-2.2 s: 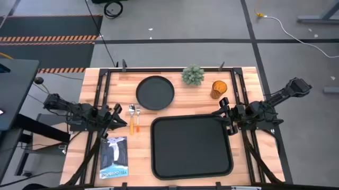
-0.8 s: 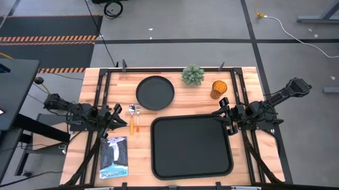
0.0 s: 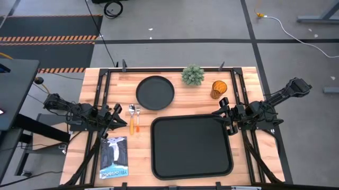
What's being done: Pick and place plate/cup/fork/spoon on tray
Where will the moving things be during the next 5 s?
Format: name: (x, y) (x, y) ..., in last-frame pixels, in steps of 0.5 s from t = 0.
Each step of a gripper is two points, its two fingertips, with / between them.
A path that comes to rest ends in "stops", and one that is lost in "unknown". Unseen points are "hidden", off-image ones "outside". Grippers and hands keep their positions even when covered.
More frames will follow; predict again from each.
robot's left gripper: (127, 124)/(127, 126) (127, 124)/(127, 126) (127, 123)/(126, 125) (118, 111)/(118, 112) (130, 106)/(129, 107) (151, 102)/(152, 105) (171, 101)/(171, 104) (189, 98)/(190, 103) (204, 92)/(205, 96) (212, 88)/(212, 93) (218, 84)/(218, 89)
robot's right gripper: (214, 118)/(213, 113) (214, 118)/(213, 113) (214, 118)/(213, 113) (215, 117)/(213, 113) (214, 115)/(212, 111) (207, 104)/(208, 101) (207, 99)/(209, 96) (213, 93)/(215, 90) (213, 98)/(215, 94) stops

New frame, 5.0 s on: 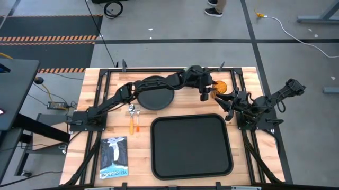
amber cup: (218, 90) (218, 90) (218, 90) (218, 90) (218, 90) (218, 90) (218, 90) (218, 90) (215, 91) (210, 92) (206, 93)
robot's left gripper: (218, 84)/(218, 89) (221, 81)/(222, 86) (218, 90)/(218, 95) (217, 91)/(216, 96) (207, 91)/(207, 95) (206, 92)/(206, 97) (207, 93)/(207, 98) (207, 92)/(207, 98) (208, 95)/(207, 101) (204, 98)/(202, 103) (204, 97)/(202, 103)
robot's right gripper: (215, 99)/(216, 95) (217, 96)/(218, 92) (216, 98)/(217, 94) (215, 99)/(216, 95) (224, 83)/(226, 81) (223, 79)/(226, 78) (224, 78)/(227, 77) (225, 80)/(227, 79) (222, 83)/(224, 83) (216, 88)/(218, 88) (211, 93)/(213, 92)

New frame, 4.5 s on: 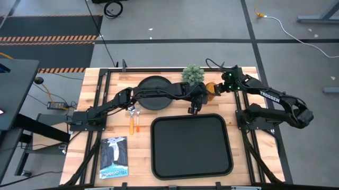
amber cup: (210, 92) (206, 93) (203, 94) (203, 94) (202, 98) (202, 114) (204, 129) (202, 129) (201, 128) stops
robot's left gripper: (204, 98)/(202, 103) (204, 97)/(202, 103) (200, 96)/(198, 102) (199, 97)/(198, 101) (199, 101)/(198, 102) (201, 118)/(200, 118) (202, 134)/(202, 134) (200, 134)/(200, 134) (199, 133)/(199, 134) (203, 129)/(200, 135) (193, 124)/(191, 130)
robot's right gripper: (216, 88)/(218, 88) (211, 93)/(213, 92) (209, 95)/(211, 94) (210, 95)/(212, 94) (211, 90)/(213, 89) (214, 81)/(216, 80) stops

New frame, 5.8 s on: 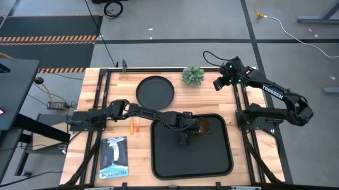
amber cup: (202, 126) (206, 125) (210, 124) (213, 123) (214, 123) stops
robot's left gripper: (191, 129)/(190, 134) (199, 130)/(198, 135) (203, 126)/(203, 131) (206, 127)/(205, 132) (207, 123)/(207, 128) (194, 119)/(193, 124) (177, 113)/(177, 116) (174, 112)/(174, 114) (174, 102)/(175, 104) (165, 98)/(166, 100) (156, 95)/(157, 96)
robot's right gripper: (214, 82)/(216, 81) (214, 82)/(216, 81) (214, 82)/(216, 81) (214, 82)/(216, 81) (214, 82)/(216, 81) (213, 81)/(215, 80) (211, 78)/(212, 77) (208, 87)/(208, 86) (202, 93)/(202, 92) (197, 106)/(197, 105) (193, 112)/(193, 111)

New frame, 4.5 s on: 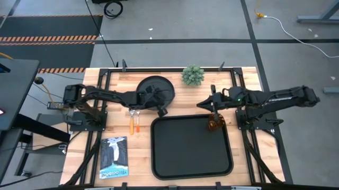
robot's left gripper: (165, 98)/(166, 100) (156, 95)/(157, 96) (152, 88)/(154, 89) (151, 86)/(155, 89) (148, 82)/(151, 86) (148, 82)/(151, 86) (147, 83)/(150, 85) (143, 82)/(146, 84) (139, 82)/(142, 83) (136, 82)/(140, 84) (137, 87)/(141, 89)
robot's right gripper: (197, 106)/(197, 105) (193, 112)/(193, 111) (193, 111)/(193, 110) (194, 106)/(194, 105) (191, 90)/(192, 89) (188, 87)/(188, 86) (187, 88)/(187, 87) (186, 90)/(187, 89) (184, 93)/(185, 92) (181, 97)/(181, 96) (181, 97)/(181, 96)

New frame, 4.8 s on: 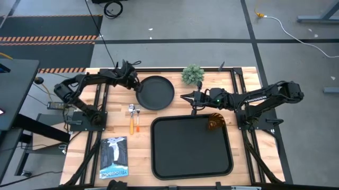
round black plate: (155, 93) (154, 95) (154, 98) (160, 105) (167, 113) (174, 123) (176, 137) (181, 140) (187, 142) (191, 144) (192, 147)
robot's left gripper: (137, 87)/(141, 88) (138, 88)/(140, 89) (139, 87)/(139, 87) (144, 85)/(145, 86) (152, 97)/(153, 97) (156, 111)/(156, 111) (158, 128)/(159, 128) (162, 132)/(162, 132) (167, 133)/(167, 133) (172, 134)/(172, 134) (172, 136)/(173, 136)
robot's right gripper: (181, 97)/(181, 96) (181, 97)/(181, 96) (181, 97)/(181, 96) (181, 97)/(181, 96) (181, 98)/(181, 97) (185, 112)/(185, 111) (190, 127)/(190, 127) (191, 130)/(191, 130) stops

